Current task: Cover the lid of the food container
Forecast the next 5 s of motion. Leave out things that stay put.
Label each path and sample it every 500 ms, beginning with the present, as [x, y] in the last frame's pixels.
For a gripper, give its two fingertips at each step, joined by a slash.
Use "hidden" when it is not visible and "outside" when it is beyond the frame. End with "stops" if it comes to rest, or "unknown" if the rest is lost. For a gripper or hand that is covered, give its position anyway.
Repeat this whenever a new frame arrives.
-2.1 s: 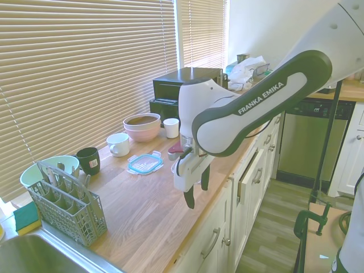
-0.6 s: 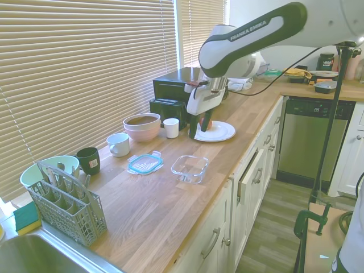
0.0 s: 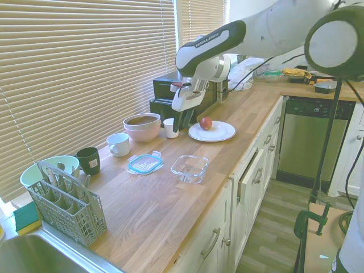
gripper: [186, 126]/[176, 131] [178, 131]/[169, 134] [170, 141]/[161, 143] [164, 146]/[154, 148] [162, 152]/[151, 153] [158, 154]/[147, 154] [157, 155]/[147, 155] [155, 156]/[146, 156] [154, 158]/[148, 158] [152, 159]/[151, 159] [152, 155]/[152, 155]

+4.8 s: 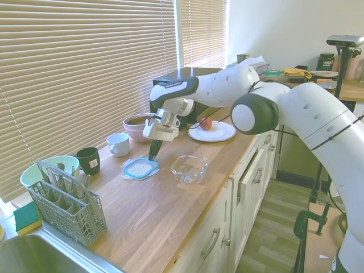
clear lid with blue rim: [140, 168] [145, 161] [163, 141] [181, 132] [201, 134] [208, 137] [205, 138] [204, 139] [207, 136] [212, 131] [208, 133]
gripper: [152, 158]/[151, 158] [154, 146]/[154, 146] [166, 125]/[166, 125] [187, 114]/[187, 114] [205, 120]/[205, 120] [211, 120]/[211, 120] [206, 122]/[206, 122] [202, 124]/[202, 124] [208, 120]/[208, 120] [214, 112]/[214, 112] [209, 116]/[209, 116]

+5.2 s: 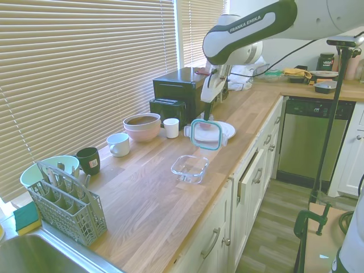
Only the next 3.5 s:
clear lid with blue rim: [206, 134] [199, 140] [196, 148] [194, 156] [191, 162] [189, 161] [188, 157] [188, 157]
glass food container: [190, 169] [190, 169] [190, 168] [190, 167] [190, 166] [189, 165] [187, 162] [187, 162]
gripper: [207, 118]/[207, 118] [197, 125]/[197, 125] [191, 142]/[191, 142] [187, 155]/[187, 155] [186, 167]/[186, 167] [185, 164]/[185, 164] stops

